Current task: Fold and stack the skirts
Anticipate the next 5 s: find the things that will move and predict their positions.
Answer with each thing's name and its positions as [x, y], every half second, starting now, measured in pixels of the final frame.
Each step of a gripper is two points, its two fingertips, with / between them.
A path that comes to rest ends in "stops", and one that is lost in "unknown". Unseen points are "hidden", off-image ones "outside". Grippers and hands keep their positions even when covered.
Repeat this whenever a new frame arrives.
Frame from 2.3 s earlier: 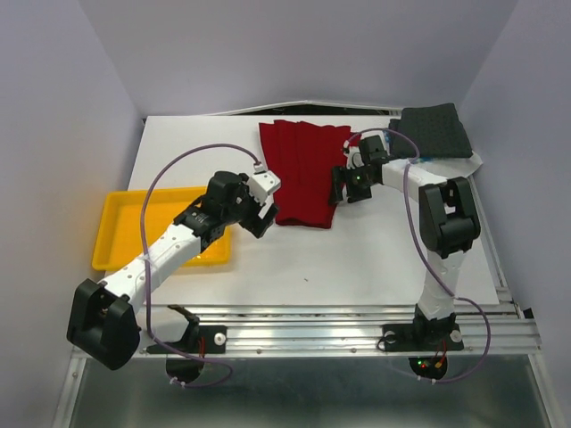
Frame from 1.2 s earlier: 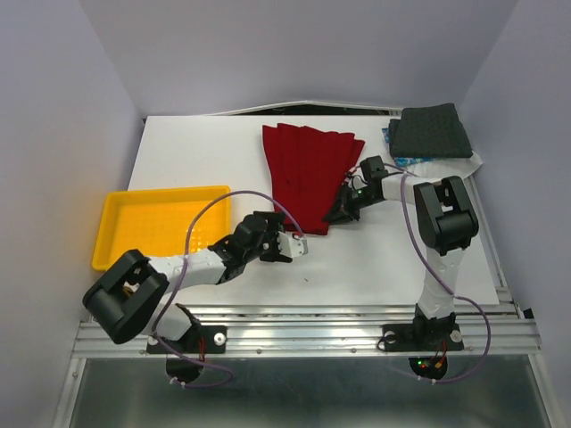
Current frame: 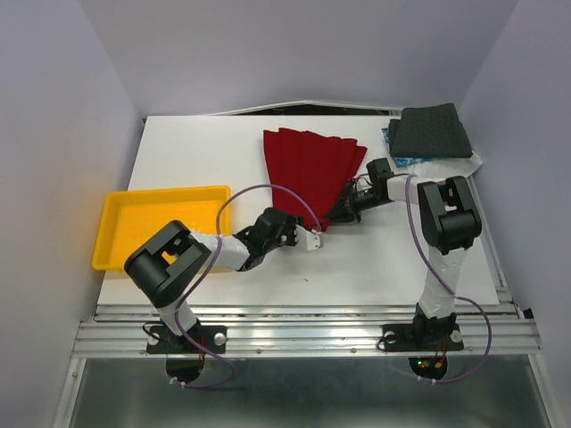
red skirt: [310, 175] [312, 187] [315, 213] [314, 223] [296, 243] [304, 244] [308, 250] [305, 254] [303, 250] stops
robot's left gripper: [292, 215]/[293, 223] [290, 221]/[290, 221] [293, 260]/[293, 260] [296, 260]/[296, 260] [298, 256]/[298, 256] [297, 282]/[297, 282] [302, 281]/[302, 281] [300, 242]/[300, 242] [299, 233]/[299, 233] [302, 223]/[302, 223] [294, 189]/[299, 205]
robot's right gripper: [323, 220]/[324, 221] [328, 206]/[336, 216] [331, 166]/[339, 174] [291, 230]/[297, 233] [278, 264]/[283, 263] [290, 190]/[301, 184] [299, 214]/[301, 214] [299, 230]/[300, 229] stops

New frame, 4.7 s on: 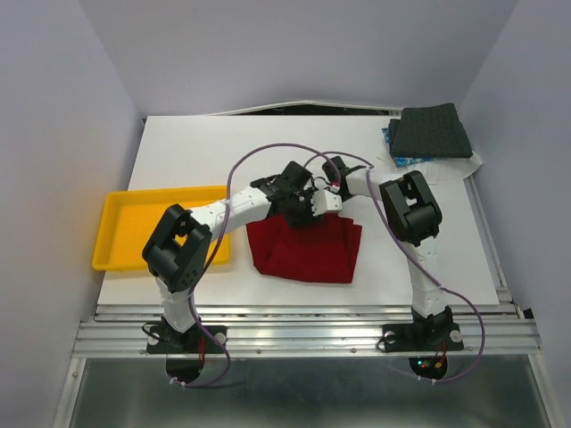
red skirt: [305, 247] [302, 251] [302, 251] [305, 234] [307, 227] [306, 225] [306, 222] [305, 217] [304, 214] [303, 212] [310, 200]
robot's left gripper: [303, 211]/[305, 223] [288, 188]/[294, 202] [302, 231]/[305, 236] [306, 197]/[315, 203] [302, 183]/[312, 208] [314, 248]/[313, 270] [315, 248]/[315, 248] [317, 241]/[317, 241] [320, 238]/[320, 238] [321, 239]/[321, 239] [319, 224]/[320, 240]
robot's right gripper: [298, 234]/[298, 234] [298, 227]/[298, 226] [304, 186]/[310, 184] [344, 143]/[368, 134] [355, 187]/[377, 191] [356, 224]/[375, 235] [351, 236]/[367, 249] [343, 230]/[353, 245] [330, 225]/[336, 238] [324, 222]/[328, 228] [331, 209]/[333, 209]

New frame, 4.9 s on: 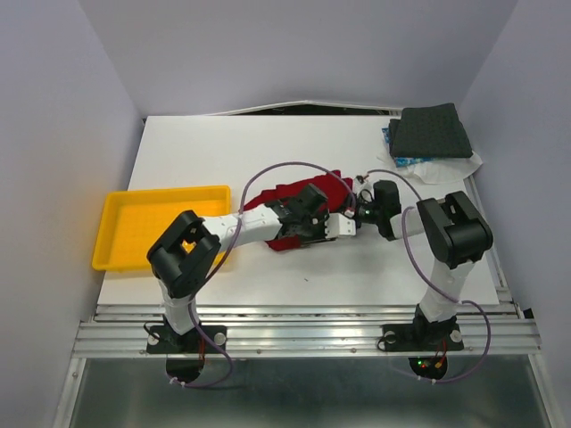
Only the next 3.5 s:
red skirt: [302, 209] [343, 163] [375, 133] [398, 108] [411, 104] [426, 119] [423, 130] [426, 130]
robot's left gripper: [319, 232]/[320, 241] [297, 187]/[306, 206] [287, 201]/[296, 220] [287, 202]/[297, 221] [287, 205]/[296, 223] [285, 209]/[294, 227] [280, 209]/[289, 228] [254, 170]/[274, 189]
robot's right gripper: [325, 219]/[327, 220] [365, 170]/[367, 169] [393, 137]/[395, 136] [408, 118]/[411, 117] [419, 107]/[422, 106] [446, 133]/[448, 133] [447, 136]/[473, 134] [472, 90]/[506, 85]

